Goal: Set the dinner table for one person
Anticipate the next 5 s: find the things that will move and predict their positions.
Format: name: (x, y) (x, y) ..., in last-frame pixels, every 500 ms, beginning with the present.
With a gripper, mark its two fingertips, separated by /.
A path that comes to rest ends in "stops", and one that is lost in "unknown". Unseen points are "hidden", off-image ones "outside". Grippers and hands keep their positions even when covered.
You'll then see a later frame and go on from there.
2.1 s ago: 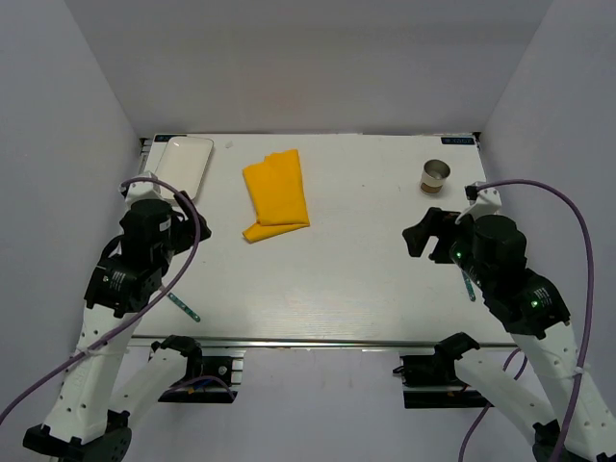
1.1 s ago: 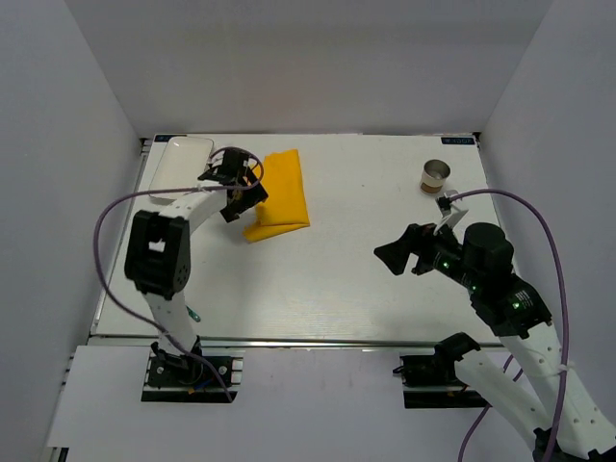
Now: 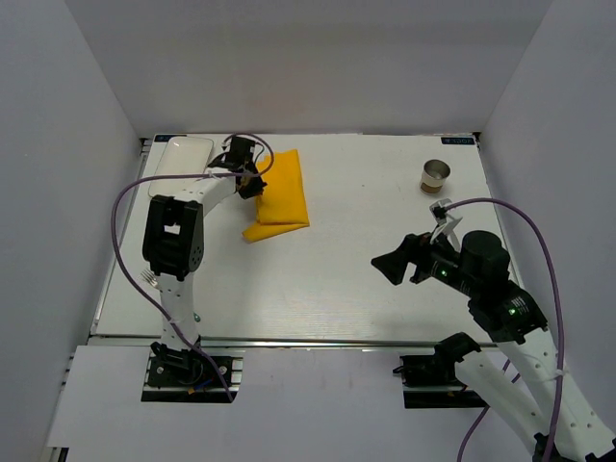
yellow Pikachu placemat: (277, 194) (285, 196) (312, 200) (316, 205) (316, 205) (315, 205) (315, 207) (312, 225) (303, 263) (302, 260) (299, 246)
robot's left gripper: (260, 192)/(260, 192) (299, 170)/(299, 170) (348, 209)/(357, 208) (321, 210)/(352, 200) (238, 246)/(268, 230) (229, 256)/(261, 245) (231, 257)/(263, 246) (226, 263)/(257, 248) (212, 281)/(237, 260) (224, 292)/(251, 273) (232, 283)/(260, 266)
robot's right gripper: (372, 259)/(394, 251) (371, 250)/(396, 251) (395, 241)/(417, 252) (382, 241)/(408, 249) (327, 207)/(349, 205) (306, 185)/(321, 182) (312, 203)/(314, 202) (293, 205)/(293, 205) (326, 343)/(333, 326) (322, 274)/(348, 273) (311, 203)/(336, 205)

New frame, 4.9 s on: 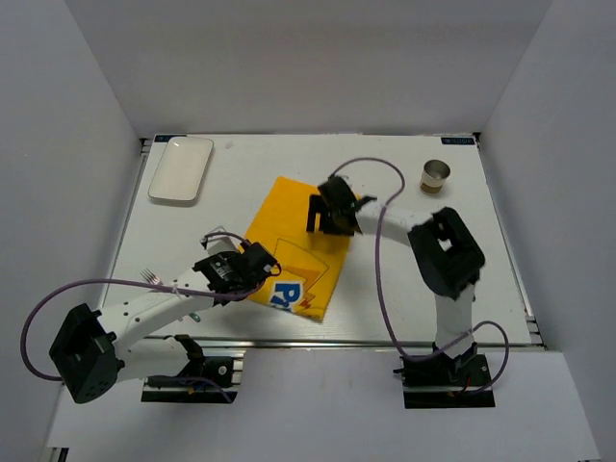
yellow Pikachu placemat: (299, 248) (298, 239) (298, 239) (298, 239) (298, 239) (298, 239) (299, 238) (307, 239) stops
robot's left gripper: (231, 288)/(258, 270) (214, 267)/(243, 250) (197, 269)/(228, 253) (184, 274)/(213, 256) (183, 275)/(210, 255) (187, 275)/(215, 255) (229, 282)/(257, 265) (231, 280)/(254, 265) (237, 279)/(251, 268) (238, 284)/(251, 272) (234, 286)/(248, 273)
robot's right gripper: (310, 228)/(336, 231) (291, 213)/(315, 204) (251, 284)/(272, 267) (243, 292)/(264, 275) (253, 291)/(259, 286) (268, 278)/(268, 278) (345, 238)/(345, 238) (373, 259)/(373, 259) stops

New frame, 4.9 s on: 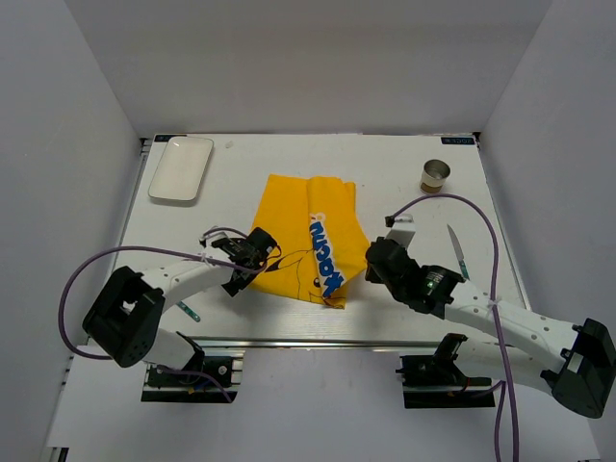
yellow Pikachu placemat: (308, 241) (310, 241) (321, 233) (330, 220) (319, 171) (317, 168) (320, 194) (320, 205) stops
robot's left gripper: (233, 286)/(248, 273) (243, 280)/(245, 279) (255, 228)/(255, 228) (223, 140)/(223, 140) (240, 76)/(240, 76) (238, 107)/(238, 107) (221, 236)/(242, 216) (237, 227)/(261, 209) (239, 240)/(263, 224) (236, 224)/(261, 208) (222, 218)/(246, 197)
robot's right gripper: (370, 261)/(370, 261) (370, 259)/(370, 259) (382, 228)/(382, 228) (438, 170)/(438, 170) (395, 84)/(395, 84) (412, 102)/(412, 102) (391, 228)/(417, 237) (368, 234)/(395, 239) (366, 213)/(392, 216) (369, 222)/(396, 227) (361, 212)/(388, 217)

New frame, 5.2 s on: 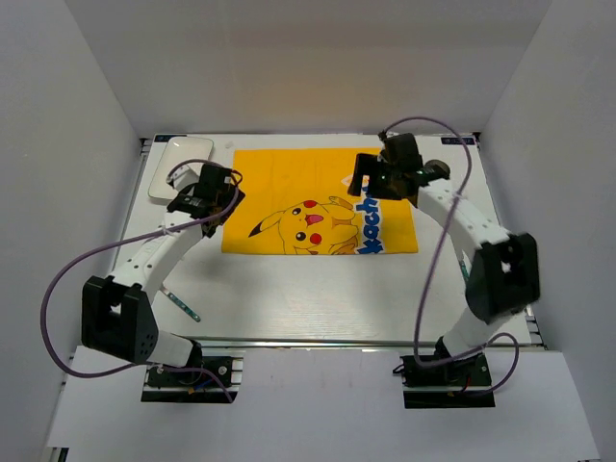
white rectangular plate: (181, 168) (181, 168) (181, 168) (182, 171) (185, 175) (191, 172) (233, 152) (301, 157) (321, 180) (321, 187) (321, 191)
robot's left gripper: (213, 222)/(233, 198) (190, 216)/(198, 189) (179, 209)/(185, 184) (174, 204)/(177, 192) (174, 193)/(174, 193) (173, 205)/(173, 205) (206, 172)/(206, 172) (270, 160)/(270, 160) (283, 188)/(283, 188) (285, 190)/(285, 190) (286, 195)/(287, 194)
robot's right gripper: (349, 192)/(375, 194) (353, 249)/(368, 237) (355, 260)/(369, 247) (353, 254)/(369, 244) (357, 246)/(375, 238) (364, 248)/(383, 242) (371, 248)/(395, 247) (392, 235)/(421, 238) (398, 240)/(428, 243) (397, 242)/(427, 245) (395, 245)/(424, 247)

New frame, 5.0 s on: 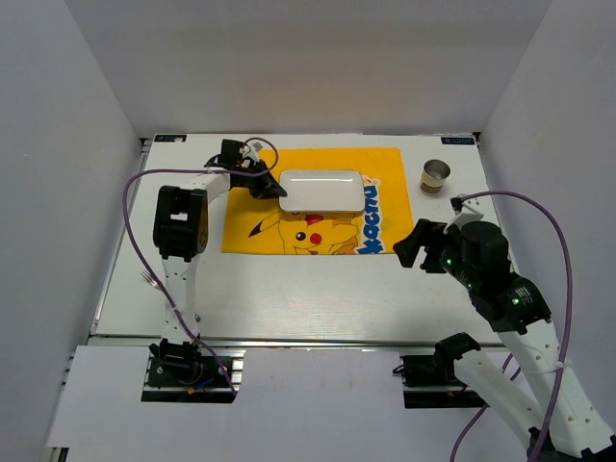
metal cup: (435, 177) (435, 177) (435, 177) hidden (435, 177) (431, 174) (408, 155) (387, 161) stops
robot's left gripper: (286, 194)/(287, 194) (278, 195)/(293, 181) (246, 175)/(268, 160) (213, 226)/(241, 213) (226, 234)/(252, 226) (228, 233)/(254, 226) (227, 233)/(253, 226) (227, 233)/(253, 226) (213, 236)/(240, 225) (185, 242)/(213, 225) (182, 243)/(211, 225)
robot's right gripper: (395, 245)/(424, 247) (394, 245)/(423, 247) (377, 238)/(406, 241) (387, 184)/(416, 188) (413, 157)/(440, 159) (423, 174)/(424, 174) (393, 140)/(394, 140) (367, 163)/(385, 161) (363, 116)/(391, 114) (403, 170)/(434, 178) (447, 247)/(474, 264)

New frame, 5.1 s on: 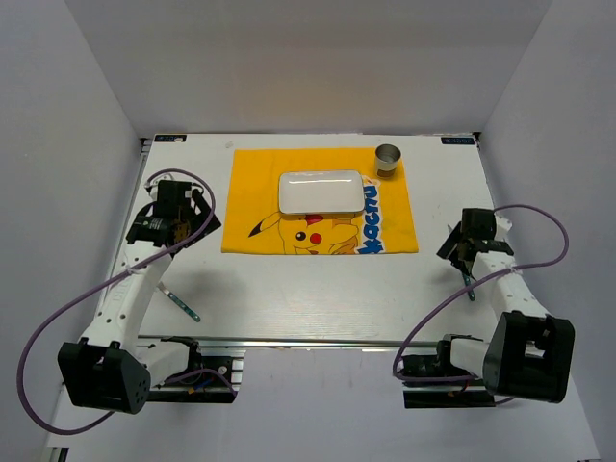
green-handled knife: (462, 263) (462, 263) (456, 257) (431, 240) (406, 222) (393, 221) (391, 214) stops
robot's left gripper: (184, 242)/(213, 225) (190, 239)/(218, 223) (188, 238)/(217, 222) (188, 238)/(217, 222) (189, 237)/(217, 221) (189, 236)/(218, 221) (190, 235)/(218, 220) (190, 235)/(218, 220) (180, 255)/(206, 234) (172, 300)/(189, 273) (189, 314)/(194, 301)
robot's right gripper: (449, 257)/(476, 275) (450, 268)/(478, 282) (452, 266)/(459, 270) (442, 266)/(442, 266) (407, 225)/(408, 225) (394, 223)/(394, 224) (392, 222)/(393, 222) (390, 222)/(395, 222) (381, 200)/(407, 203) (355, 233)/(372, 240) (351, 231)/(366, 236)

